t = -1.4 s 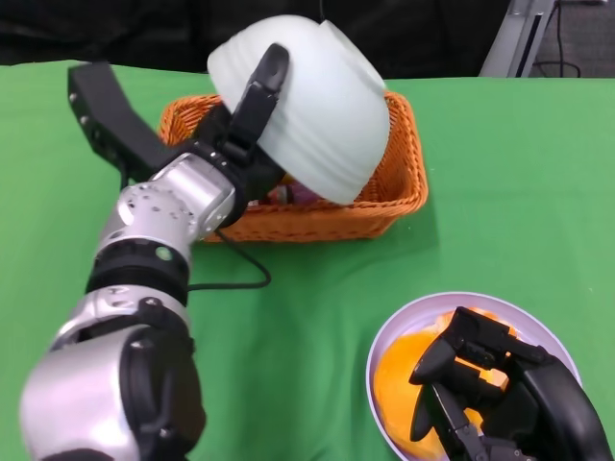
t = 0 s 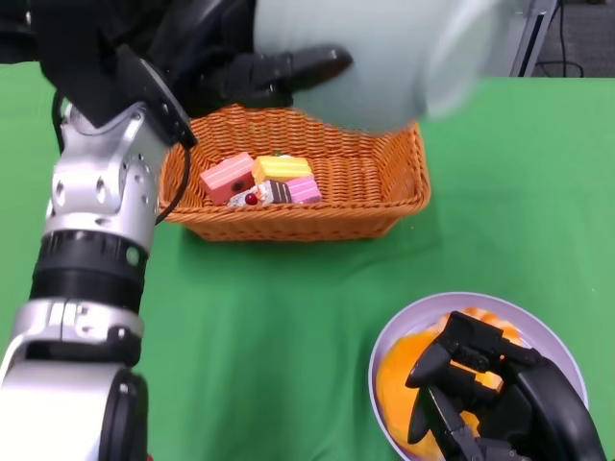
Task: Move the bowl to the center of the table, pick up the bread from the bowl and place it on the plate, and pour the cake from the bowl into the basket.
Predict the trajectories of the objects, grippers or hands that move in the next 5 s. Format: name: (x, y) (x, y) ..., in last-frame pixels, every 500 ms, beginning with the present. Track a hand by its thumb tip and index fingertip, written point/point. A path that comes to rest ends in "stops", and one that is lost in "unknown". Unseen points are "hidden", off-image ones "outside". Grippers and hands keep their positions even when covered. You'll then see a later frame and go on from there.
pale blue-green bowl: (373, 40) (348, 122) (322, 210) (286, 308) (252, 324) (240, 312) (246, 313) stops
left black robot hand: (347, 58)/(322, 8) (300, 184)/(308, 112) (252, 304)/(286, 225) (204, 394)/(238, 358) (183, 412)/(209, 390) (181, 421)/(224, 374) (205, 434)/(268, 359) (248, 396)/(275, 381) (290, 358)/(283, 402) (288, 365)/(278, 408) (285, 372)/(273, 413)
right black robot hand: (428, 391)/(412, 440) (430, 392)/(414, 441) (431, 392)/(416, 442) (431, 390)/(416, 441) (432, 390)/(416, 440) (432, 389)/(417, 440) (430, 386)/(415, 436) (425, 379)/(412, 426) (421, 372)/(409, 416) (415, 375)/(405, 419) (409, 378)/(400, 422)

